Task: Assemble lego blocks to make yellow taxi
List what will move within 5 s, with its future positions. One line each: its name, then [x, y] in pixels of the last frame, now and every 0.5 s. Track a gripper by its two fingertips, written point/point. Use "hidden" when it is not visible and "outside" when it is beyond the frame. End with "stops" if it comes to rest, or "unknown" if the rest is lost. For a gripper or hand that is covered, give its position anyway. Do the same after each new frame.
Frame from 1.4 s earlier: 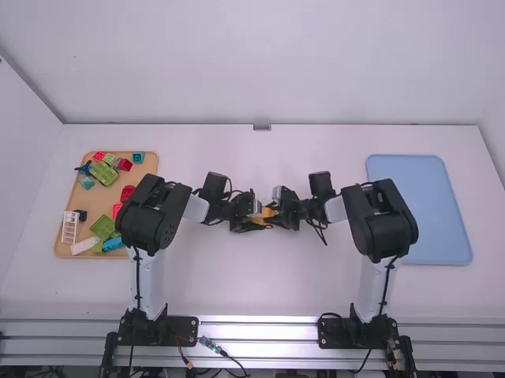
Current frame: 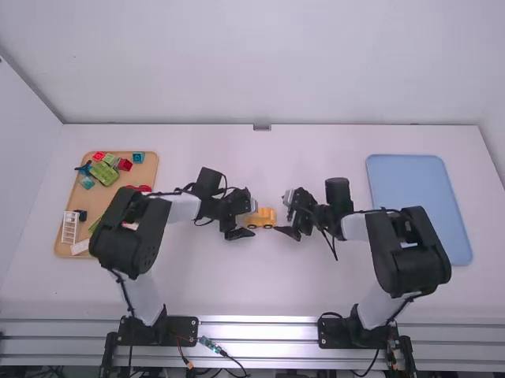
yellow lego taxi: [261, 217] [260, 217] [253, 217] [290, 204] [326, 191] [362, 179] [391, 194] [393, 196] hidden hidden hidden
robot's left gripper: [252, 205]/[254, 234] [214, 185]/[221, 214] [212, 185]/[219, 213] [212, 185]/[219, 213] [212, 185]/[219, 213] [211, 184]/[219, 212] [211, 183]/[219, 211] [211, 183]/[219, 212] [207, 173]/[223, 194] [202, 171]/[231, 180] [172, 164]/[198, 167]
robot's right gripper: [275, 226]/[282, 198] [259, 228]/[262, 199] [246, 230]/[249, 203] [247, 223]/[249, 208] [265, 210]/[269, 194] [356, 185]/[372, 177] [390, 199]/[408, 196] [379, 199]/[408, 196] [367, 182]/[400, 175] [317, 181]/[350, 171] [347, 169]/[376, 168]

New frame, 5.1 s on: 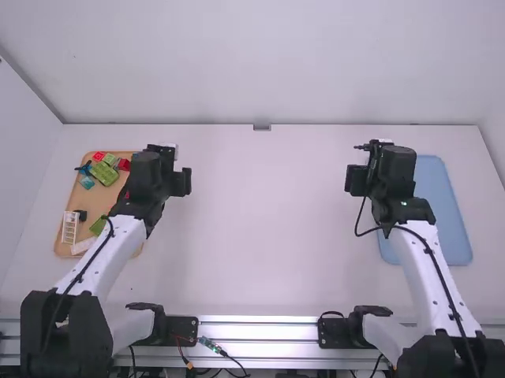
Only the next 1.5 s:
robot's left gripper: [165, 168]/[189, 170] [164, 200]/[177, 200] [171, 231]/[173, 231] [170, 228]/[170, 228]
robot's right gripper: [349, 169]/[376, 169] [359, 174]/[375, 175] [361, 207]/[363, 207] [356, 225]/[356, 225]

